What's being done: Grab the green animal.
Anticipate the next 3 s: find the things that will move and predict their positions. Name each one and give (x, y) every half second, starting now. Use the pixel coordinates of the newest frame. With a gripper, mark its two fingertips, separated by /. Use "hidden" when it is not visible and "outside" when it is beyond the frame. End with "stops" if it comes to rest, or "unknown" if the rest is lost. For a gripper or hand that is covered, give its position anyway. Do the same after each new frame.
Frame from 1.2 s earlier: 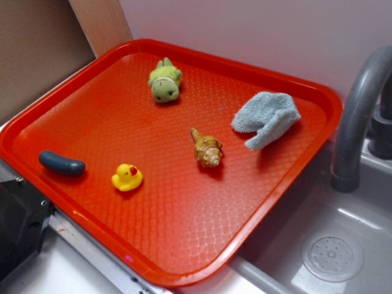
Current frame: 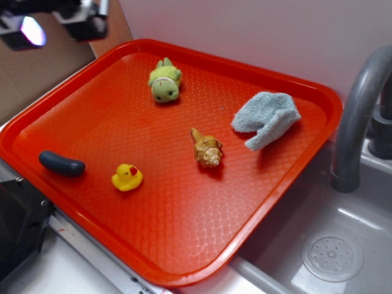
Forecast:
green plush animal: (165, 82) (164, 82) (163, 81) (162, 81) (162, 80) (157, 82) (140, 65)
robot's right gripper: (46, 40)/(96, 32) (107, 61)/(152, 51) (136, 66)/(179, 60) (143, 81)/(184, 80) (148, 84)/(185, 83) (149, 85)/(183, 85) (137, 61)/(168, 64)

